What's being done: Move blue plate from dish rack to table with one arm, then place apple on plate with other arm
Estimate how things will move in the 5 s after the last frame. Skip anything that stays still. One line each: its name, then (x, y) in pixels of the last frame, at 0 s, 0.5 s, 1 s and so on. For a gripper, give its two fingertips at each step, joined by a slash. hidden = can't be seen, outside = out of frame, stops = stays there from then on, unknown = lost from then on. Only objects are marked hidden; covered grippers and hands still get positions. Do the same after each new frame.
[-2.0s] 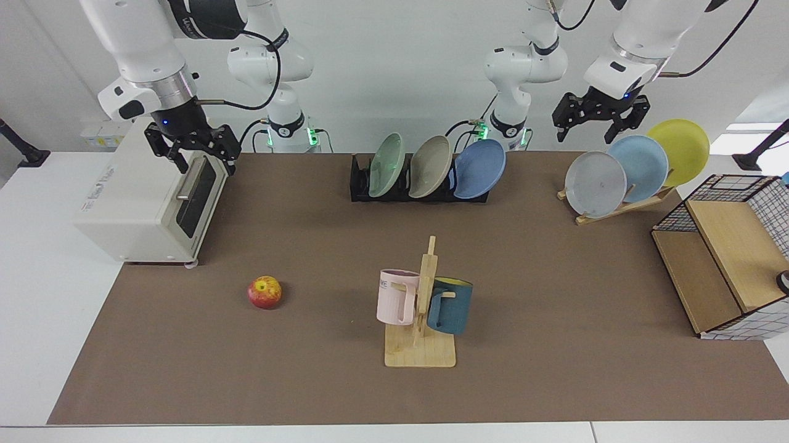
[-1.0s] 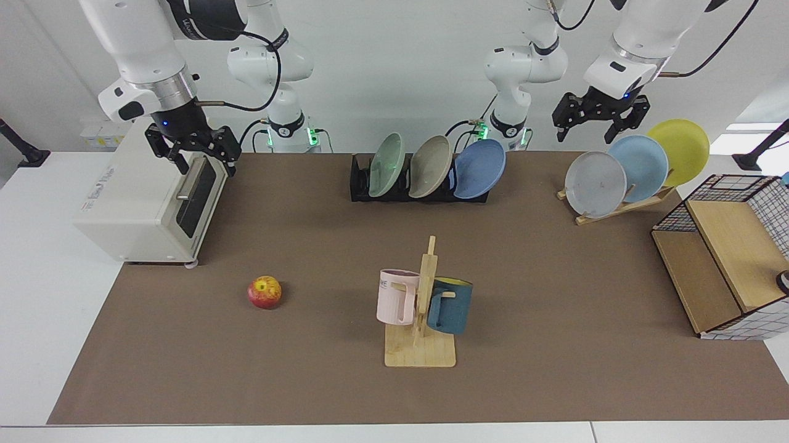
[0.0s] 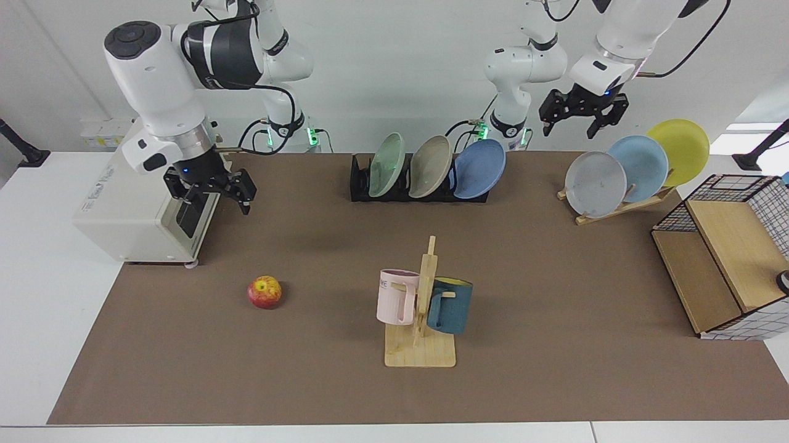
red apple: (264, 292) (264, 292) (264, 292) (264, 292) (264, 292) (264, 292) (264, 292) (262, 292) (256, 279) (245, 243) (242, 208)
blue plate: (477, 169) (477, 169) (477, 169) (477, 169) (475, 169) (475, 169) (478, 170) (483, 170) (496, 168) (511, 191) (501, 220)
left gripper: (197, 210)/(245, 213) (212, 240)/(258, 243) (226, 274)/(270, 276) (233, 286)/(276, 288) (243, 292)/(282, 292) (247, 294)/(284, 295) (247, 296)/(283, 297) (245, 296)/(281, 297) (238, 283)/(276, 285) (226, 246)/(266, 248) (221, 210)/(264, 213)
right gripper: (546, 135)/(590, 138) (502, 148)/(540, 152) (482, 160)/(515, 165) (475, 156)/(507, 163) (474, 156)/(499, 159) (479, 158)/(492, 158) (488, 159)/(493, 157) (494, 158)/(499, 155) (510, 158)/(513, 154) (527, 182)/(531, 180) (516, 209)/(519, 211)

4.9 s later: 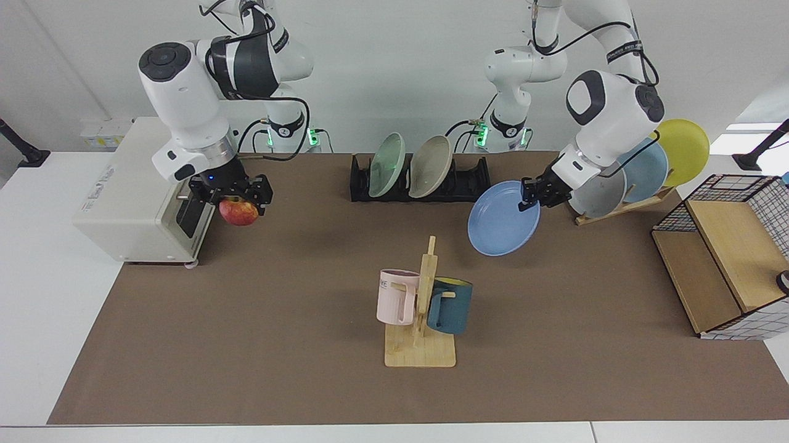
red apple: (239, 209) (253, 200) (277, 193) (315, 192) (339, 192) (366, 193) (392, 204) (412, 225) (409, 236) stops
blue plate: (504, 218) (485, 232) (464, 242) (439, 245) (418, 245) (411, 246) stops
left gripper: (218, 212)/(261, 214) (233, 203)/(274, 205) (258, 198)/(298, 200) (298, 197)/(334, 199) (322, 196)/(357, 198) (350, 198)/(382, 200) (377, 208)/(409, 210) (396, 228)/(428, 231) (394, 238)/(426, 242) (393, 232)/(430, 238) (387, 222)/(425, 227)
right gripper: (519, 207)/(523, 208) (500, 222)/(504, 224) (479, 232)/(482, 235) (455, 236)/(459, 239) (440, 235)/(443, 239) (438, 235)/(444, 242) (474, 232)/(490, 235) (539, 201)/(563, 202) (566, 178)/(612, 180) (566, 155)/(615, 158) (560, 154)/(609, 158)

